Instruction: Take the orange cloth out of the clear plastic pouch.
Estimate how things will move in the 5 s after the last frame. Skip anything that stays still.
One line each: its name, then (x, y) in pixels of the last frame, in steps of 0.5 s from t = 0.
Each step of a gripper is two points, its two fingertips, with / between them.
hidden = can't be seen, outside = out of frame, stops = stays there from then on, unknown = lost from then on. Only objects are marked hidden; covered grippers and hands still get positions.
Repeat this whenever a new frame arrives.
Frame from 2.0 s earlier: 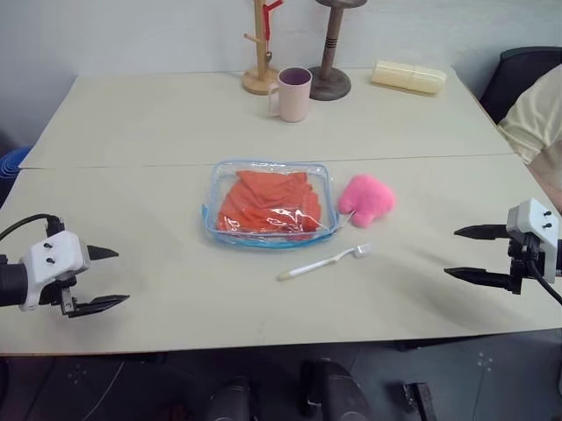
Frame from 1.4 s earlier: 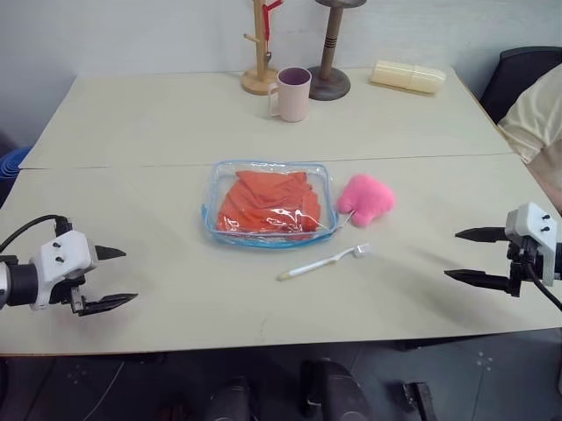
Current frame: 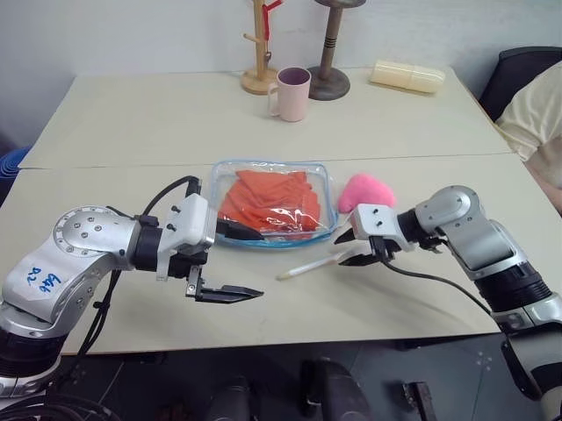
white toothbrush: (325, 262) (326, 264) (386, 264) (477, 266) (491, 277) (500, 283) (500, 283) (500, 283) (500, 283) hidden hidden
pink plush keychain: (366, 199) (368, 199) (374, 201) (378, 203) (376, 202) (375, 202) (374, 203) (353, 222) (294, 274) stops
clear plastic pouch with blue trim: (270, 204) (272, 204) (279, 204) (284, 204) (282, 204) (282, 204) (282, 204) (281, 204) (280, 204) stops
orange cloth: (270, 204) (271, 204) (278, 204) (283, 204) (281, 204) stops
left gripper: (265, 238)/(264, 294) (264, 235)/(264, 289) (278, 237)/(278, 291) (292, 236)/(291, 291) (286, 227)/(286, 281) (276, 214)/(280, 267) (272, 206)/(278, 258) (272, 209)/(277, 260) (274, 223)/(276, 273) (293, 246)/(288, 294) (294, 252)/(291, 279)
right gripper: (334, 243)/(338, 264) (330, 256)/(333, 270) (392, 263)/(391, 270) (465, 251)/(458, 262) (431, 214)/(414, 238) (394, 184)/(374, 210) (380, 195)/(371, 207) (360, 213)/(355, 228) (294, 256)/(296, 283) (333, 203)/(331, 251) (331, 211)/(333, 246)

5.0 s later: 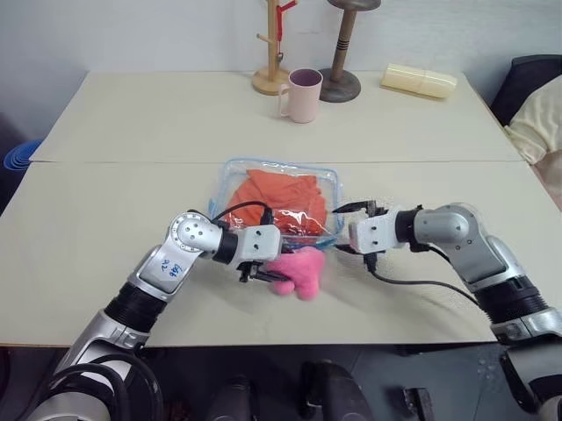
pink plush keychain: (296, 272) (237, 259) (165, 244) (173, 246) (184, 266) (187, 267) (187, 266) (189, 262) (195, 261) (198, 261) (199, 258)
clear plastic pouch with blue trim: (277, 204) (282, 206) (290, 207) (285, 214) (289, 215) (293, 215) (294, 214) (298, 212) (302, 210) stops
orange cloth: (277, 204) (282, 206) (288, 209) (284, 215) (287, 215) (292, 215) (293, 214) (296, 211) (299, 210) stops
left gripper: (294, 252)/(291, 279) (232, 249)/(233, 265) (156, 243)/(161, 250) (163, 239)/(174, 254) (203, 196)/(209, 241) (259, 220)/(253, 256) (262, 235)/(261, 241) (270, 215)/(271, 219) (276, 217)/(277, 221) (281, 217)/(282, 222) (282, 211)/(283, 215)
right gripper: (331, 211)/(333, 246) (336, 221)/(337, 238) (346, 232)/(346, 235) (352, 232)/(356, 256) (371, 248)/(369, 295) (363, 241)/(355, 285) (365, 239)/(353, 279) (351, 235)/(342, 261) (323, 228)/(313, 250) (323, 219)/(305, 249) (306, 224)/(303, 246)

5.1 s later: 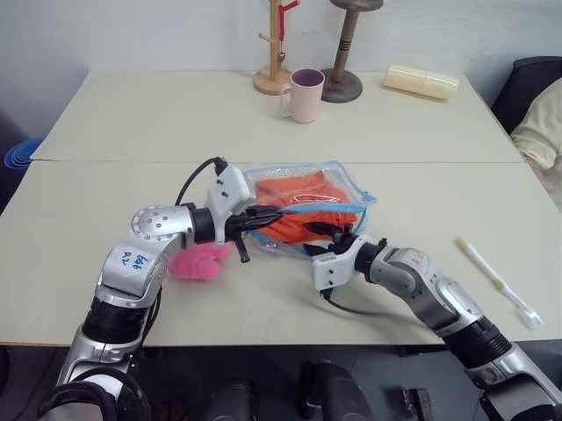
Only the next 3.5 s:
pink plush keychain: (199, 258) (207, 256) (215, 256) (224, 252) (238, 247) (243, 250) (239, 266) (235, 282)
clear plastic pouch with blue trim: (305, 208) (307, 209) (310, 211) (312, 208) (320, 202) (317, 201) (308, 212) (298, 222)
orange cloth: (303, 208) (306, 209) (309, 210) (314, 226) (317, 244) (332, 246) (370, 232) (409, 219)
left gripper: (283, 210)/(284, 214) (287, 207)/(288, 211) (290, 206)/(291, 211) (295, 204)/(297, 208) (310, 200)/(312, 205) (300, 200)/(303, 207) (280, 216)/(284, 227) (261, 231)/(266, 248)
right gripper: (302, 225)/(302, 246) (303, 223)/(304, 237) (306, 220)/(308, 228) (310, 236)/(312, 240) (309, 250)/(311, 253) (327, 253)/(328, 258) (371, 239)/(370, 249) (416, 225)/(411, 240)

